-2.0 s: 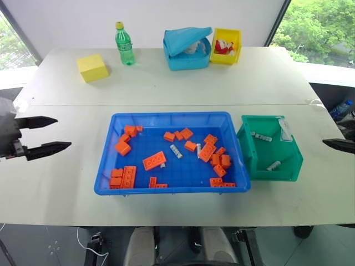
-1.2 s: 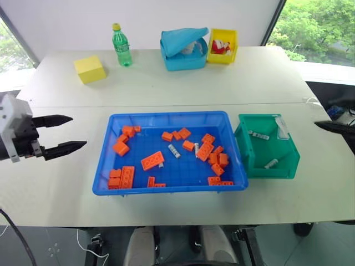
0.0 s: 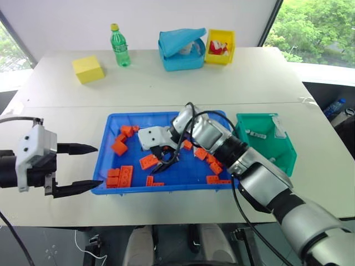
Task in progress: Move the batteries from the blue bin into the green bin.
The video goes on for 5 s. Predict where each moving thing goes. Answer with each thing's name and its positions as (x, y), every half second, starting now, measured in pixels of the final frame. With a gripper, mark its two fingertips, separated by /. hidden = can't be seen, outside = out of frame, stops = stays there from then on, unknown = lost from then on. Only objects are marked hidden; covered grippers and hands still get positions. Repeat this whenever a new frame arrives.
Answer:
long orange brick: (151, 160) (142, 153) (130, 143) (140, 152) (138, 152) (138, 152) (141, 151) stops
grey battery: (158, 160) (156, 159) (156, 158) (157, 158) (156, 158) (159, 154) (192, 132) (258, 136) (256, 161) hidden hidden
left gripper: (98, 150)/(104, 182) (101, 146)/(107, 178) (105, 143)/(111, 174) (110, 141)/(115, 172) (111, 137)/(116, 168) (113, 134)/(118, 164) (121, 133)/(127, 163) (131, 128)/(134, 158) stops
right gripper: (143, 149)/(151, 172) (137, 144)/(142, 163) (129, 134)/(133, 149) (137, 129)/(144, 152) (146, 141)/(152, 162) (155, 144)/(160, 165) (190, 123)/(191, 141) (255, 109)/(250, 128) (239, 113)/(233, 134) (208, 132)/(204, 146) (177, 151)/(175, 158)

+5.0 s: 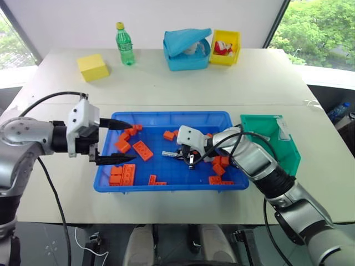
grey battery: (170, 154) (202, 153) (243, 151) (268, 151) (268, 151) hidden hidden hidden hidden hidden hidden
long orange brick: (207, 152) (207, 152) (206, 152) (207, 152) (207, 151) (206, 150) (206, 150) (207, 148) (208, 147) (211, 143) (219, 135)
left gripper: (133, 127)/(136, 157) (138, 125)/(141, 154) (142, 124)/(145, 153) (145, 124)/(147, 153) (140, 128)/(144, 157) (138, 126)/(143, 155) (140, 122)/(145, 151) (141, 122)/(146, 152) (143, 123)/(147, 152) (145, 121)/(149, 150) (149, 120)/(152, 148)
right gripper: (177, 151)/(175, 158) (204, 137)/(199, 148) (236, 119)/(229, 136) (232, 118)/(231, 140) (199, 140)/(210, 166) (197, 139)/(206, 165) (197, 135)/(194, 158) (197, 136)/(191, 156) (198, 137)/(191, 154) (203, 133)/(195, 151) (212, 126)/(201, 141)

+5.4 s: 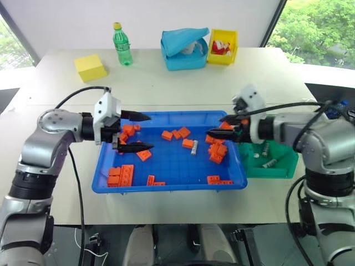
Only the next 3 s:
grey battery: (256, 156) hidden (258, 157) (258, 157) hidden (258, 157) (260, 163)
grey battery: (195, 147) (196, 148) (196, 148) (197, 148) (199, 150) (256, 131) (268, 141)
long orange brick: (225, 128) (168, 143) (157, 151) stops
left gripper: (151, 118)/(154, 146) (151, 120)/(154, 148) (149, 120)/(152, 148) (150, 119)/(153, 147) (149, 119)/(152, 147) (148, 120)/(150, 149) (145, 119)/(147, 146)
right gripper: (220, 120)/(206, 132) (162, 134)/(152, 151) (184, 128)/(175, 149) (198, 135)/(191, 156) (200, 141)/(195, 158) (260, 123)/(249, 138) (289, 120)/(280, 142)

